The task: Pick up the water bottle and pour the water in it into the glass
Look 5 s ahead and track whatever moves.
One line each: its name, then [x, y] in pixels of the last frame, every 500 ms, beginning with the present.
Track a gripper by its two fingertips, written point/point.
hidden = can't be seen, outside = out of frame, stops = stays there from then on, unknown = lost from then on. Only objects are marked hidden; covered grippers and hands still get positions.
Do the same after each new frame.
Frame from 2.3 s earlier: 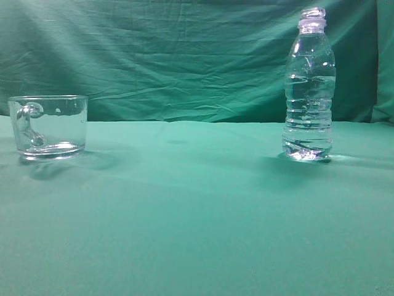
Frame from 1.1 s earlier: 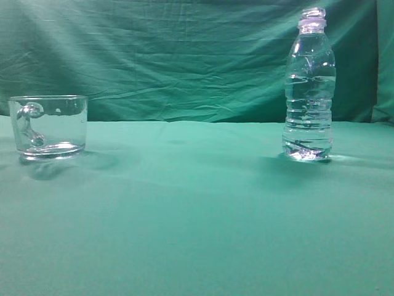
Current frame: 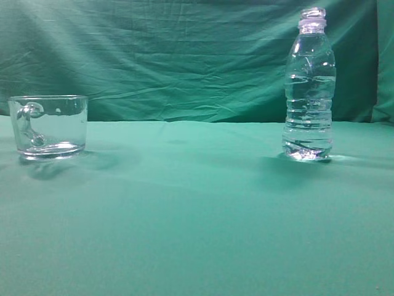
clear plastic water bottle: [310, 88] [310, 88] [310, 88] [310, 88] [310, 88] [311, 88] [312, 88] [312, 87] [302, 56] [229, 35] [165, 46]
robot's right gripper: outside outside [337, 29]/[376, 47] [304, 83]/[338, 94] [290, 84]/[315, 91] [291, 85]/[312, 90] [292, 86]/[311, 90] [294, 86]/[309, 90] [285, 53]/[299, 56] [208, 28]/[223, 26] [134, 53]/[149, 45]

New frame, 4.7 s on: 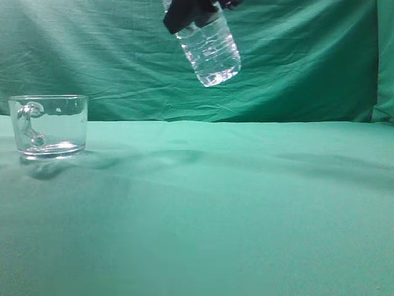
clear plastic water bottle: [197, 26] [146, 57] [127, 69] [116, 71] [116, 61] [116, 52] [118, 51] [126, 79] [135, 86] [135, 66] [132, 57]
robot's right gripper: [167, 27]/[182, 22] [128, 71]/[141, 61] [111, 83]/[119, 69] [106, 90]/[109, 73] [100, 87]/[102, 69] [103, 85]/[105, 67] [114, 74]/[117, 56] [120, 99]/[121, 81] [130, 107]/[130, 88] [130, 84]/[130, 66] [128, 74]/[126, 55]

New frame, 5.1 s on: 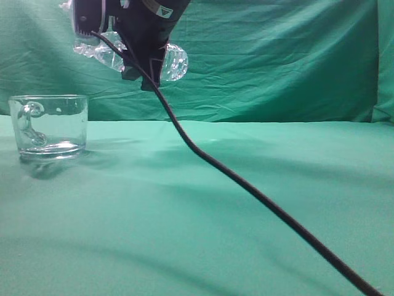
clear plastic water bottle: [132, 55] [131, 55] [131, 55] [131, 55] [130, 55] [127, 51] [129, 27] [180, 0] [274, 0] [321, 0] [313, 43]
robot's right gripper: [128, 74]/[126, 55] [128, 74]/[125, 55] [128, 74]/[125, 55] [128, 74]/[124, 55] [128, 74]/[124, 54] [122, 75]/[124, 56] [98, 12]/[119, 9] outside outside outside [288, 51]/[308, 53]

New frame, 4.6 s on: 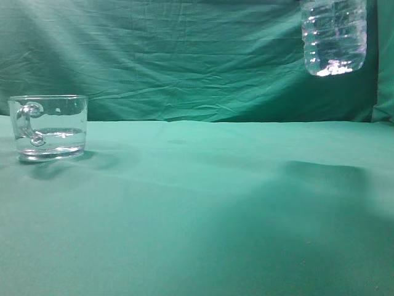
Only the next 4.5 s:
clear plastic water bottle: [329, 0] [307, 59] [302, 76] [299, 85] stops
robot's right gripper: outside [282, 64]/[301, 66] [275, 86]/[303, 89] [286, 9]/[326, 15] outside outside stops

